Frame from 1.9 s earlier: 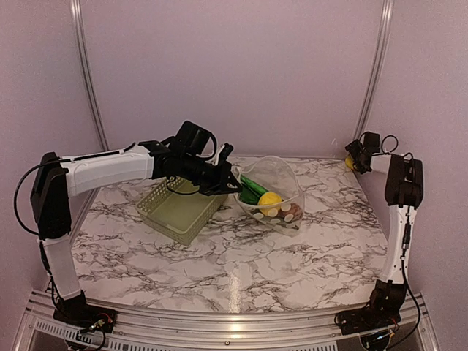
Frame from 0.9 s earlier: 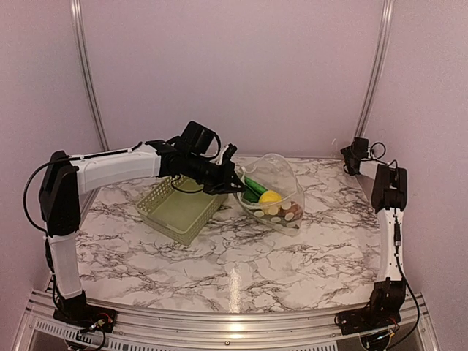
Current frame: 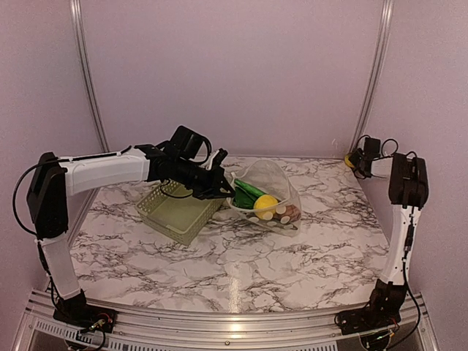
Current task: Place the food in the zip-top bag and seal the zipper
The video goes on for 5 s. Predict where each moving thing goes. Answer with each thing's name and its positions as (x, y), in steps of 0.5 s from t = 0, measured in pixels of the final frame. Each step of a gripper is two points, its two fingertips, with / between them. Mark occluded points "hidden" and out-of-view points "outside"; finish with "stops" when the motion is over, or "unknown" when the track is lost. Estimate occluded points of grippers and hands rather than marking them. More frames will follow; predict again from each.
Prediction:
clear polka-dot zip-top bag: (267, 197) (262, 201) (257, 205) (254, 203) (250, 204) (249, 203) (249, 203) (250, 202) (252, 201) (252, 199) (252, 197)
yellow-green mango: (351, 161) (351, 161) (352, 162) (352, 162) hidden (352, 162) (352, 162) hidden hidden hidden (278, 127)
yellow lemon: (266, 206) (263, 210) (260, 214) (256, 211) (253, 211) (252, 211) (251, 211) (251, 211) (254, 208) (257, 205) (260, 202)
green cucumber: (252, 190) (253, 195) (251, 198) (240, 197) (235, 197) (234, 197) (234, 197) (235, 197) (237, 195) (239, 196) (241, 197)
reddish-brown potato: (288, 214) (287, 215) (286, 218) (278, 218) (274, 219) (273, 219) (273, 219) (273, 219) (273, 217) stops
leafy green bok choy: (253, 206) (249, 209) (246, 211) (241, 211) stops
robot's left gripper: (235, 195)/(235, 195) (228, 201)/(228, 201) (222, 207)/(222, 207) (219, 198)/(219, 198) (216, 199)/(216, 199) (217, 199)/(217, 199) (219, 200)/(219, 200) (219, 199)/(219, 199) (223, 194)/(223, 194) (226, 182)/(226, 182) (238, 175)/(238, 175)
robot's right gripper: (353, 156)/(358, 163) (348, 149)/(364, 153) (352, 153)/(363, 157) (352, 157)/(357, 159) (323, 152)/(330, 156) (347, 144)/(362, 154) (347, 158)/(363, 168) (348, 161)/(356, 168) (344, 148)/(353, 153) (308, 135)/(317, 140) (284, 122)/(291, 126)

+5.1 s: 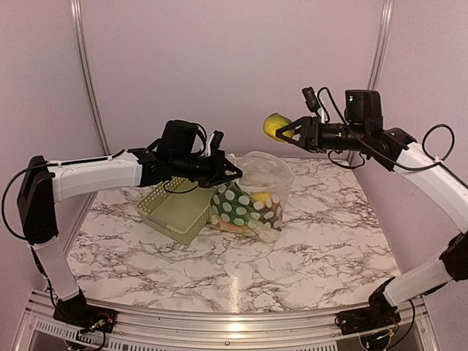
clear polka-dot zip-top bag: (252, 197) (258, 197) (253, 197) (252, 198) (251, 199) (247, 201) (246, 210) (246, 216) (246, 218) stops
yellow-green mango: (278, 127) (259, 168) (247, 179) (247, 179) (247, 180) (246, 182) (248, 193) (249, 199) stops
yellow lemon: (261, 201) (264, 198) (260, 200) (260, 200) (260, 200) (258, 198) (257, 208) (257, 214) stops
green cucumber: (241, 197) (246, 195) (243, 197) (243, 197) (242, 197) (240, 198) (239, 208) (239, 213) (240, 215) stops
reddish-brown potato: (272, 214) (276, 215) (273, 214) (273, 214) (273, 214) (271, 211) (269, 225) (268, 232) stops
leafy green bok choy: (240, 211) (247, 209) (243, 211) (243, 211) (243, 211) (241, 210) (237, 221) (235, 227) stops
orange-yellow vegetable: (229, 225) (237, 220) (233, 224) (233, 224) (233, 224) (231, 224) (227, 236) (225, 242) (226, 243) (227, 248) (227, 249)
robot's left gripper: (242, 175)/(242, 175) (242, 170)/(242, 170) (239, 172)/(239, 172) (238, 172)/(238, 172) (236, 172)/(237, 171) (205, 177)/(217, 170) (207, 169)/(218, 170) (227, 170)/(227, 168) (238, 174)/(236, 173) (231, 178)/(230, 177) (228, 182)/(228, 181)
robot's right gripper: (277, 134)/(284, 137) (256, 174)/(267, 174) (252, 170)/(267, 165) (244, 186)/(254, 175) (240, 191)/(246, 182) (239, 181)/(239, 181) (247, 184)/(247, 184) (248, 188)/(248, 188) (250, 191)/(250, 191) (253, 191)/(253, 191) (254, 188)/(254, 188)

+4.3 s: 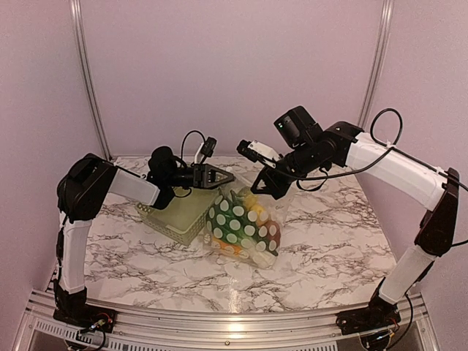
clear polka-dot zip-top bag: (246, 221) (246, 220) (242, 215) (231, 198) (227, 203) (220, 207) stops
yellow-green mango: (248, 200) (247, 198) (245, 195) (238, 185) (233, 192) (225, 197) stops
yellow lemon: (258, 215) (258, 216) (256, 211) (249, 195) (243, 204) (236, 211) stops
green cucumber: (240, 217) (240, 217) (237, 214) (229, 202) (224, 209) (216, 215) stops
reddish-brown potato: (270, 233) (270, 233) (270, 233) hidden hidden hidden hidden hidden hidden hidden (235, 222)
leafy green bok choy: (235, 230) (235, 229) (231, 224) (218, 211) (213, 218) (204, 224) stops
orange-yellow vegetable: (227, 248) (227, 249) (221, 244) (204, 229) (201, 235) (191, 242) stops
robot's left gripper: (234, 179)/(232, 178) (230, 180)/(229, 179) (227, 175)/(227, 175) (231, 172)/(231, 172) (223, 180)/(223, 180) (214, 185)/(214, 185) (211, 184)/(211, 184) (211, 184)/(211, 184) (210, 184)/(210, 184) (211, 177)/(212, 178) (211, 176)/(211, 176)
robot's right gripper: (252, 191)/(252, 191) (254, 188)/(254, 188) (256, 186)/(260, 181) (258, 149)/(278, 139) (232, 153)/(238, 142) (213, 164)/(218, 150) (210, 171)/(212, 161) (210, 178)/(212, 173) (211, 178)/(212, 177) (211, 175)/(211, 173) (215, 173)/(216, 172)

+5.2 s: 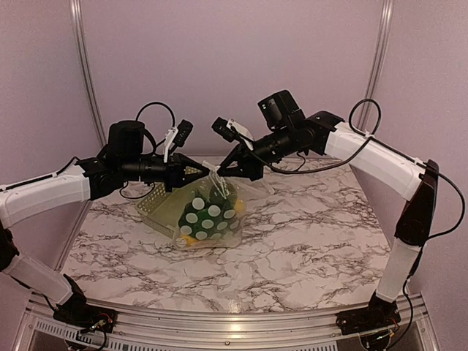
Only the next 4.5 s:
clear polka-dot zip-top bag: (217, 208) (219, 207) (223, 206) (226, 207) (229, 209) (234, 208) (240, 208) (258, 221) (259, 238) (246, 241)
yellow-green mango: (224, 194) (225, 192) (230, 191) (232, 193) (234, 196) (244, 194) (254, 194) (270, 212) (270, 220) (259, 221)
yellow lemon: (236, 208) (239, 206) (244, 206) (246, 209) (248, 213) (254, 213) (261, 213) (280, 227) (280, 243) (267, 239)
green cucumber: (215, 212) (216, 211) (221, 211) (223, 213) (224, 215) (233, 212) (242, 210) (253, 225) (258, 235) (247, 233)
reddish-brown potato: (235, 222) (238, 222) (247, 220) (250, 224) (251, 228) hidden hidden hidden hidden (260, 253)
leafy green bok choy: (203, 220) (205, 219) (211, 217) (213, 218) (216, 219) (225, 217) (233, 216) (244, 231) (249, 245) (239, 243)
orange-yellow vegetable: (188, 239) (189, 237) (194, 233) (196, 232) (197, 232) (204, 232) (211, 231) (225, 242) (228, 258) (216, 254)
robot's left gripper: (208, 171)/(208, 171) (204, 171)/(204, 171) (202, 167)/(202, 167) (205, 168)/(205, 168) (207, 170)/(207, 170) (211, 167)/(211, 167) (247, 171)/(247, 171) (267, 177)/(267, 177) (265, 188)/(266, 188) (226, 173)/(244, 169)
robot's right gripper: (221, 173)/(221, 172) (234, 179)/(235, 179) (259, 182)/(259, 181) (269, 188)/(269, 187) (274, 195)/(274, 194) (277, 166)/(286, 155) (288, 150)/(301, 143) (286, 146)/(298, 140) (285, 147)/(298, 142) (302, 143)/(322, 142)

